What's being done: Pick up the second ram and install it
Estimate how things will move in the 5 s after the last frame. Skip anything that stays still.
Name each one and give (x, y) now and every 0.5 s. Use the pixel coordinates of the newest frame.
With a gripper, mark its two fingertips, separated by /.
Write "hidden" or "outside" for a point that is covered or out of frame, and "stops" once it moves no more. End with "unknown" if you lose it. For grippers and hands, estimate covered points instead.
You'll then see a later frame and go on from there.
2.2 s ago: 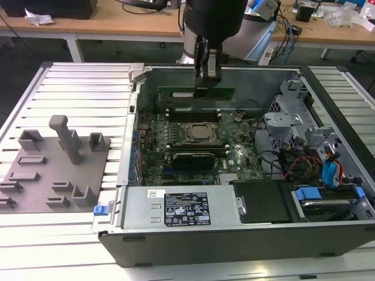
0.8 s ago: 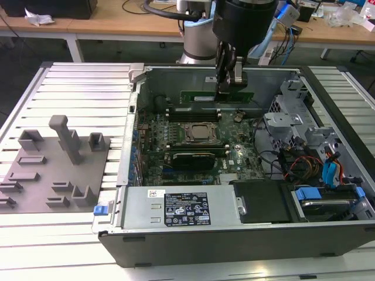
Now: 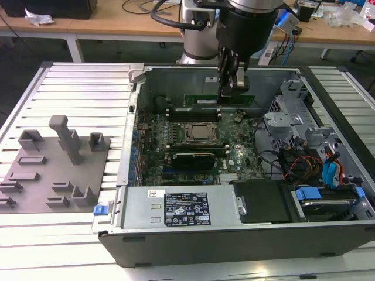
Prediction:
green RAM stick: (219, 100) (217, 102) (216, 104) (215, 104) (215, 105) (215, 106) (215, 109) (214, 112) (213, 115) (212, 117) (212, 118)
gripper: (216, 103)/(216, 105) (214, 102)/(214, 103) (212, 108)/(212, 109) (212, 109)/(212, 110) (212, 109)/(212, 110) (212, 109)/(212, 110) (211, 111)/(211, 113) (211, 115)/(211, 117) (210, 118)/(210, 120) (209, 122)/(210, 123) (209, 123)/(209, 124)

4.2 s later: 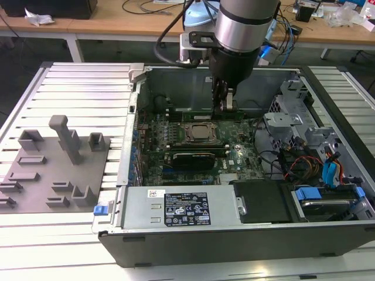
green RAM stick: (213, 117) (212, 118) (212, 119) (211, 120) (209, 122) (207, 123) (206, 125) (206, 126) (206, 127) stops
gripper: (210, 120)/(210, 121) (209, 122)/(209, 124) (209, 122)/(209, 124) (207, 122)/(208, 123) (204, 125)/(204, 126) (204, 126)/(204, 127) (203, 127)/(204, 129) (203, 128)/(203, 130) (203, 129)/(203, 130) stops

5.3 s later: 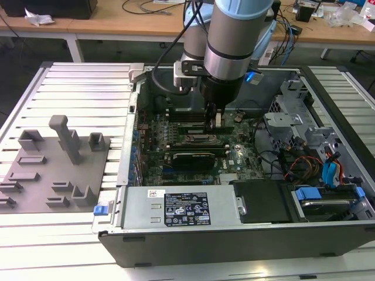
green RAM stick: (205, 131) (203, 133) (202, 134) (201, 137) (201, 139) (200, 141) stops
gripper: (203, 133)/(203, 134) (202, 134)/(202, 135) (198, 136)/(198, 137) (198, 140)/(198, 141) (198, 142)/(198, 143) (197, 143)/(197, 144) stops

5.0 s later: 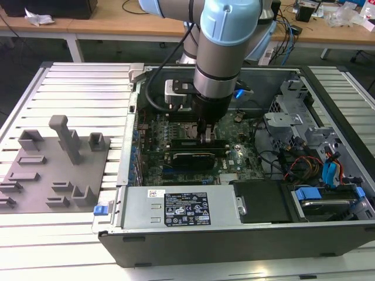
gripper: (196, 145)/(196, 146) (196, 145)/(196, 146) (196, 145)/(196, 146) (196, 145)/(196, 147) (196, 145)/(196, 147) (196, 145)/(196, 147) (196, 146)/(196, 147) (196, 146)/(196, 147) (196, 146)/(196, 148) (196, 142)/(197, 146) (197, 136)/(197, 136)

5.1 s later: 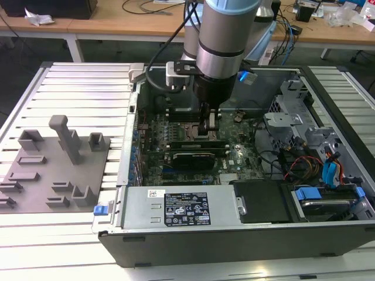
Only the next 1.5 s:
gripper: (198, 136)/(198, 136) (198, 136)/(198, 136) (208, 136)/(208, 136) (216, 142)/(216, 142)

